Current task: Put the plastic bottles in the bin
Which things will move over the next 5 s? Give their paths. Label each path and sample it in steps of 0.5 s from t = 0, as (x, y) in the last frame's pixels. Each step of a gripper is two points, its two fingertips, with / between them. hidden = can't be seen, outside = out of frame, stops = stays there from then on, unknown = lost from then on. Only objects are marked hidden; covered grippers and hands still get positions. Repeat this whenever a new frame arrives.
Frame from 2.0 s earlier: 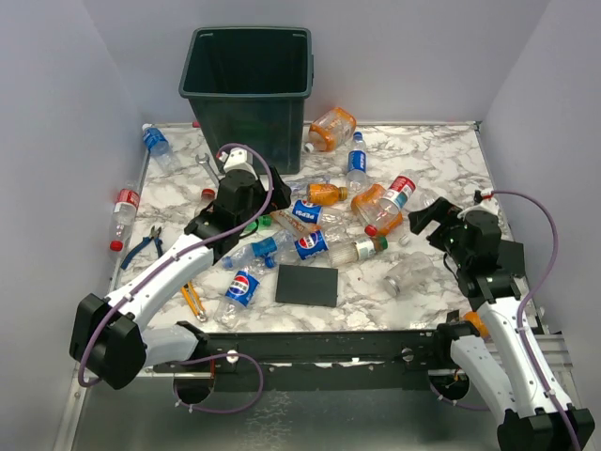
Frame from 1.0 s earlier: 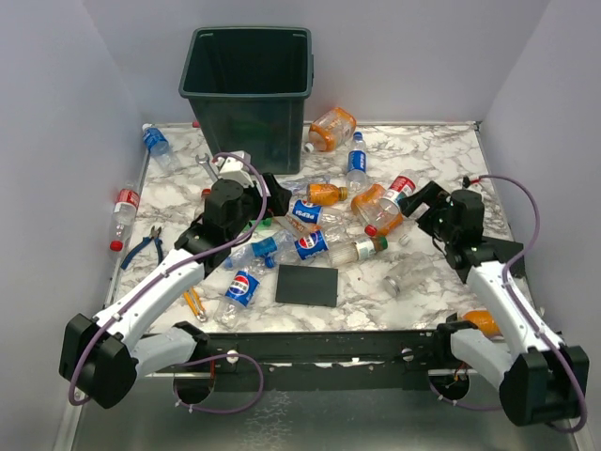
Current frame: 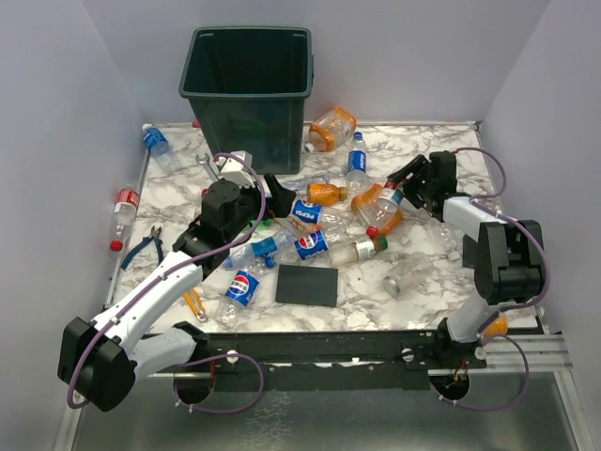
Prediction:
clear bottle with red label and red cap: (388, 200) (391, 194) (390, 213) (393, 210) (391, 213) (390, 206) (378, 200) (363, 264) (363, 257) (378, 240) (394, 223)
robot's left gripper: (265, 193)/(295, 193) (273, 196)/(301, 196) (346, 224)/(365, 234) (365, 247)/(375, 258) (367, 249)/(378, 262) (371, 260)/(375, 266) (338, 233)/(342, 245) (320, 226)/(317, 233) (323, 211)/(321, 216) (327, 196)/(324, 218) (325, 194)/(349, 229)
robot's right gripper: (390, 177)/(403, 192) (399, 165)/(408, 176) (402, 189)/(403, 195) (405, 188)/(404, 192) (403, 190)/(402, 193) (400, 190)/(399, 192) (422, 168)/(444, 165) (371, 211)/(393, 205) (349, 255)/(361, 247) (358, 252)/(366, 246) (382, 221)/(392, 212)

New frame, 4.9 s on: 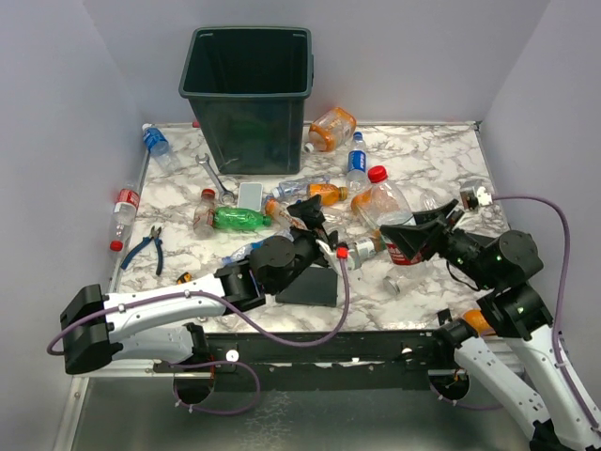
clear bottle with red label and red cap: (395, 223) (390, 224) (387, 224) (384, 219) (343, 135) (278, 52) hidden hidden hidden hidden hidden
robot's left gripper: (322, 198)/(338, 231) (326, 126)/(354, 145) (365, 154)/(380, 166) (380, 169)/(384, 173) (358, 129)/(366, 135) (262, 16)/(278, 16) (282, 58)/(296, 61) (273, 52)/(311, 61) (310, 116)/(349, 134) (292, 196)/(324, 210) (298, 205)/(328, 217)
robot's right gripper: (383, 224)/(393, 214) (378, 221)/(387, 212) (374, 220)/(383, 211) (370, 216)/(378, 207) (376, 222)/(394, 205) (389, 228)/(411, 221) (390, 225)/(413, 223) (392, 218)/(418, 219) (406, 213)/(437, 224) (421, 217)/(451, 237) (429, 211)/(457, 229)

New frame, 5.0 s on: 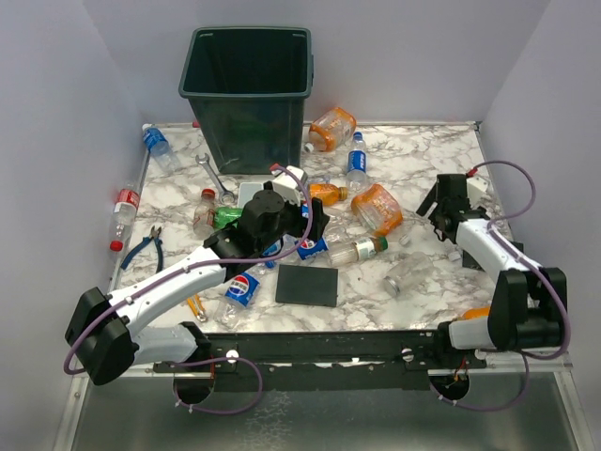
tall clear unlabelled bottle: (439, 223) (436, 221) (441, 192) (422, 183) (423, 187) (422, 190) (412, 203) (398, 222) (383, 240) (370, 252) (376, 246)
robot's left gripper: (298, 205)/(328, 217) (298, 205)/(328, 217) (298, 205)/(328, 216) (332, 190)/(354, 202) (370, 203)/(381, 219) (385, 218)/(393, 239) (392, 227)/(396, 238) (393, 233)/(395, 240) (351, 212)/(356, 223) (328, 232)/(326, 238) (339, 221)/(336, 226)
robot's right gripper: (429, 211)/(457, 229) (424, 221)/(451, 233) (431, 200)/(448, 210) (409, 187)/(418, 188) (411, 195)/(408, 191) (413, 197)/(406, 193) (405, 200)/(397, 196) (403, 202)/(396, 193) (423, 199)/(449, 183) (386, 212)/(408, 200) (361, 247)/(377, 230)

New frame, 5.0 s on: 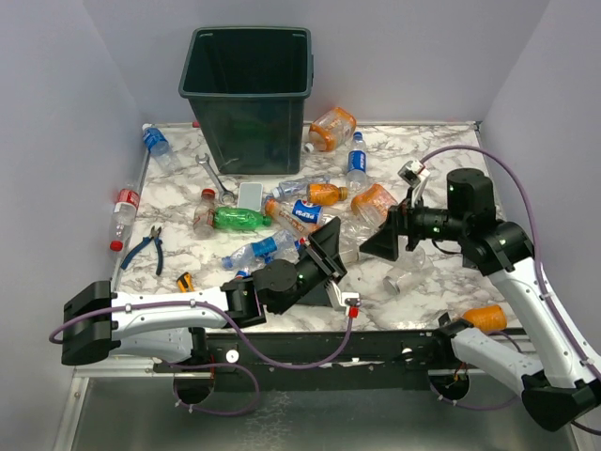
tall clear unlabelled bottle: (376, 246) (372, 250) (386, 229) (392, 223) (394, 223) (392, 218) (374, 193) (295, 104) (210, 62) hidden hidden
robot's left gripper: (339, 221)/(336, 226) (341, 224)/(338, 229) (337, 202)/(342, 229) (315, 148)/(351, 175) (372, 151)/(389, 164) (383, 163)/(396, 176) (384, 162)/(389, 167) (258, 56)/(272, 57) (183, 27)/(196, 24) (187, 53)/(215, 47) (195, 43)/(237, 35)
robot's right gripper: (361, 247)/(377, 230) (358, 253)/(366, 243) (374, 234)/(384, 225) (382, 218)/(392, 210) (382, 215)/(392, 206) (381, 210)/(391, 201) (372, 216)/(392, 197) (393, 212)/(416, 196) (381, 222)/(403, 215) (382, 218)/(406, 214) (396, 204)/(425, 203)

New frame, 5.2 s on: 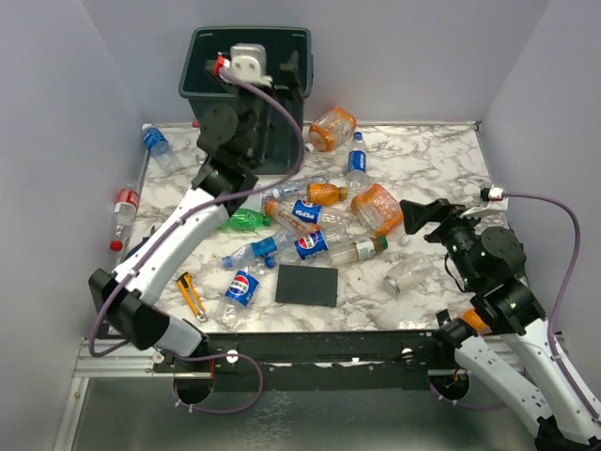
clear jar with silver lid: (408, 273) (408, 273) (408, 273) (408, 273) (406, 268) (404, 250) (400, 226) (400, 218) stops
robot's left gripper: (243, 49)/(290, 51) (289, 181)/(323, 192) (297, 205)/(327, 212) (298, 210)/(328, 216) (301, 212)/(330, 219) (315, 214)/(342, 222) (355, 216)/(374, 226) (369, 223)/(388, 235) (375, 228)/(388, 237) stops
robot's right gripper: (403, 199)/(434, 203) (400, 213)/(433, 226) (412, 237)/(436, 261) (408, 262)/(429, 290) (404, 257)/(420, 281) (410, 229)/(419, 249) (402, 210)/(401, 225) (402, 207)/(399, 219) stops

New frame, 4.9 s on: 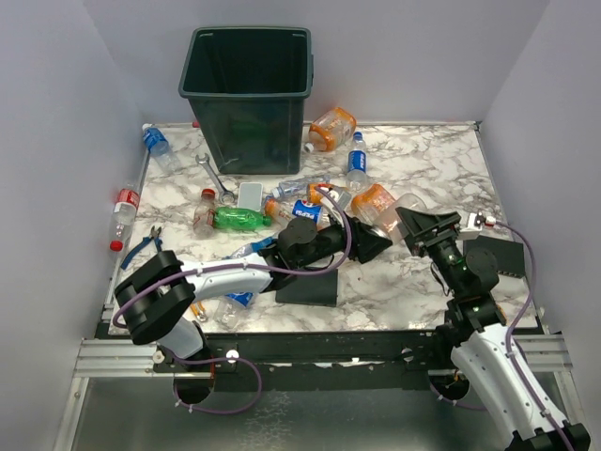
clear jar with silver lid: (399, 218) (387, 210) (374, 246) (360, 242) (358, 248) (358, 249) (363, 244) (373, 223) (382, 212) (380, 207) (378, 205)
robot's left gripper: (377, 229)/(390, 239) (366, 218)/(379, 232) (352, 235)/(351, 261) (340, 227)/(333, 254) (342, 233)/(332, 260) (343, 232)/(333, 258) (348, 215)/(339, 249) (330, 159)/(353, 197) (361, 167)/(368, 174) (378, 181)/(383, 194) (380, 182)/(387, 194)
robot's right gripper: (398, 207)/(398, 222) (397, 202)/(413, 213) (396, 208)/(423, 194) (362, 252)/(375, 223) (354, 259)/(368, 229) (352, 263)/(361, 241) (353, 251)/(365, 233) (364, 231)/(380, 216) (372, 217)/(388, 202) (366, 210)/(383, 196) (362, 212)/(383, 194)

